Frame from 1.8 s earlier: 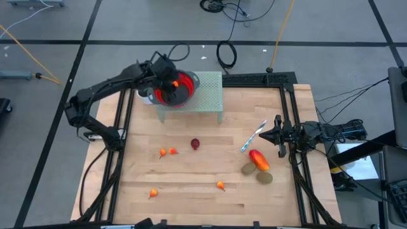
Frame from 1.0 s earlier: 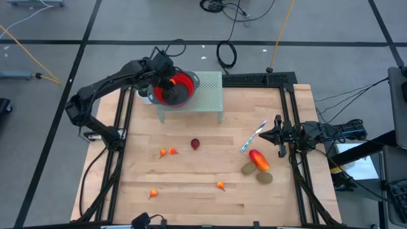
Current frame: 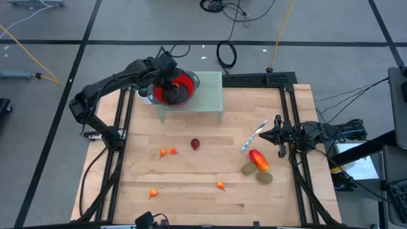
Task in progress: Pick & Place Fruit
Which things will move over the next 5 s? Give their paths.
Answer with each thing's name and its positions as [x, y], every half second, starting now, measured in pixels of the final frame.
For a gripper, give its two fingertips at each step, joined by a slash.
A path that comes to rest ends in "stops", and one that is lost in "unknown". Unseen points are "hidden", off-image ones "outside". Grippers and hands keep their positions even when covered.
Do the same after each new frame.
robot's left gripper: [171, 83]/[176, 90] [170, 79]/[177, 86] [167, 85]/[174, 92] [161, 96]/[169, 104] [163, 112]/[169, 120] [155, 116]/[158, 125] [145, 114]/[147, 124] [142, 118]/[142, 127] [146, 131]/[144, 138] [147, 138]/[146, 140] [147, 140]/[147, 140]
robot's right gripper: [260, 134]/[260, 134] [260, 135]/[260, 135] [260, 135]/[260, 135] [260, 135]/[260, 135] [260, 135]/[260, 135] [260, 133]/[260, 133] [256, 129]/[256, 129] [253, 127]/[253, 127] [247, 126]/[247, 126] [242, 138]/[242, 138] [241, 149]/[241, 149]

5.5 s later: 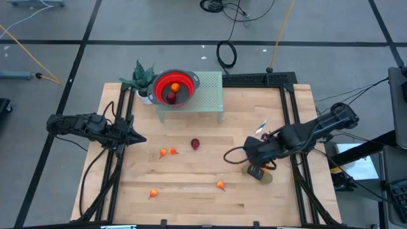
robot's right gripper: [253, 162]/[253, 162] [260, 161]/[260, 161] [259, 163]/[261, 160] [259, 164]/[264, 157] [257, 164]/[263, 158] [258, 165]/[268, 156] [259, 166]/[271, 155] [258, 168]/[268, 156] stops

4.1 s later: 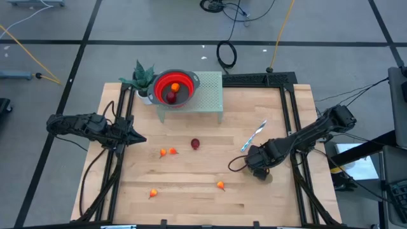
red-orange mango: [259, 162] hidden hidden hidden [249, 135] [246, 130] [244, 126] [257, 139] [270, 153] [266, 125] [269, 99]
robot's left gripper: [147, 140]/[147, 141] [147, 140]/[147, 140] [147, 139]/[147, 140] [147, 139]/[147, 140] [147, 140]/[147, 140] [147, 139]/[147, 139] [148, 132]/[148, 132] [148, 132]/[148, 132] [148, 132]/[148, 132] [148, 132]/[148, 132] [148, 128]/[148, 128]
robot's right gripper: [261, 169]/[268, 155] [261, 169]/[267, 156] [261, 168]/[266, 158] [262, 165]/[268, 159] [252, 154]/[258, 150] [236, 135]/[240, 129] [236, 137]/[237, 126] [254, 160]/[250, 146] [267, 169]/[260, 154] [251, 133]/[249, 120] [260, 102]/[262, 95]

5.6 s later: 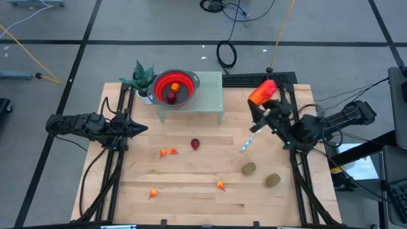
red-orange mango: [263, 93] [250, 95] [240, 96] [235, 100] [229, 104] [222, 111] [214, 118] [208, 125] [207, 130] stops
robot's left gripper: [148, 128]/[148, 128] [148, 128]/[148, 129] [148, 127]/[148, 127] [148, 126]/[148, 126] [148, 122]/[148, 123] [159, 123]/[159, 126] [173, 127]/[172, 136] [185, 132]/[183, 143] [202, 128]/[202, 139] [204, 126]/[204, 138] [204, 123]/[205, 136]
robot's right gripper: [249, 99]/[257, 94] [243, 99]/[252, 92] [241, 96]/[247, 89] [242, 93]/[249, 86] [226, 105]/[232, 97] [215, 122]/[219, 114] [207, 131]/[209, 124] [203, 134]/[204, 127] [203, 143]/[204, 134] [204, 146]/[204, 137] [204, 146]/[204, 138]

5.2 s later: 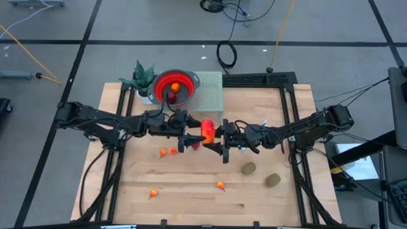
red-orange mango: [207, 132] [207, 134] [207, 134] [206, 133] [197, 129] [187, 121] [180, 111] [178, 105] [180, 103] [184, 98] [187, 93]
robot's left gripper: [206, 124]/[206, 136] [212, 126]/[211, 137] [212, 130]/[211, 137] [212, 129]/[211, 136] [204, 126]/[204, 133] [190, 118]/[190, 126] [181, 101]/[185, 107] [180, 101]/[184, 105] [181, 97]/[187, 101] [189, 88]/[195, 97] [191, 86]/[191, 93]
robot's right gripper: [204, 145]/[204, 136] [203, 145]/[204, 136] [204, 146]/[205, 136] [207, 154]/[208, 144] [209, 154]/[209, 150] [219, 151]/[219, 151] [245, 144]/[245, 144] [252, 148]/[252, 148] [256, 143]/[256, 143] stops

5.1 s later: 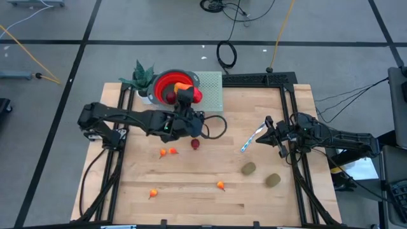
red-orange mango: [188, 92] [183, 77] [178, 63] [180, 52] [182, 65] [174, 81] [172, 84] [171, 86] stops
robot's left gripper: [192, 87]/[191, 94] [191, 78]/[194, 85] [177, 56]/[184, 63] [177, 45]/[184, 52] [183, 61]/[189, 70] [173, 75]/[179, 82] [170, 78]/[177, 83] [168, 83]/[174, 88] stops

